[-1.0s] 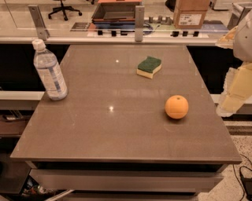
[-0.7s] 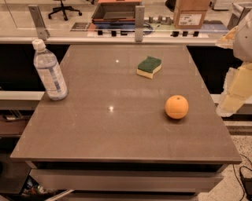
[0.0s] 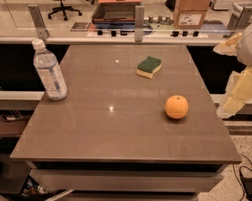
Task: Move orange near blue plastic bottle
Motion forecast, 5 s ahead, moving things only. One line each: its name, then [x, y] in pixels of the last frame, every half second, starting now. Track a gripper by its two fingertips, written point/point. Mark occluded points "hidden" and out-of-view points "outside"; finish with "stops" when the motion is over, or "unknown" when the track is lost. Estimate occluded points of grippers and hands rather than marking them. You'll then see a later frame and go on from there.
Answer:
white robot gripper with yellow fingers: [214, 50]/[221, 115] [208, 58]/[212, 118] [202, 62]/[201, 120] [197, 66]/[192, 120] [193, 71]/[186, 122] [189, 76]/[182, 125] [183, 81]/[176, 123] [177, 87]/[172, 119] [174, 93]/[170, 113] [172, 94]/[169, 114] [171, 93]/[168, 113]

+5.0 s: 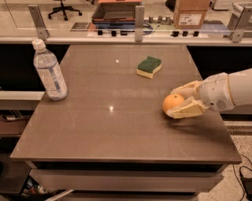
orange: [174, 105] [170, 96] [160, 86] [143, 81] [124, 79] [108, 78] [97, 80] [93, 84] [89, 91] [86, 92] [84, 93]
white robot gripper with yellow fingers: [171, 93]/[168, 113] [168, 84]/[162, 104] [159, 74]/[152, 94] [143, 69]/[135, 90] [124, 67]/[116, 88] [108, 67]/[99, 87] [98, 68]/[87, 87] [93, 74]/[84, 92] [89, 80]/[80, 98] [86, 81]/[78, 100] [84, 82]/[76, 101]

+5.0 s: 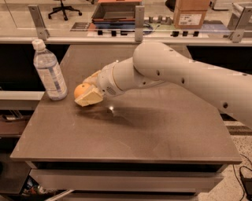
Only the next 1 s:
white robot gripper with yellow fingers: [84, 82]/[76, 101] [86, 78]/[76, 103] [92, 68]/[75, 115]

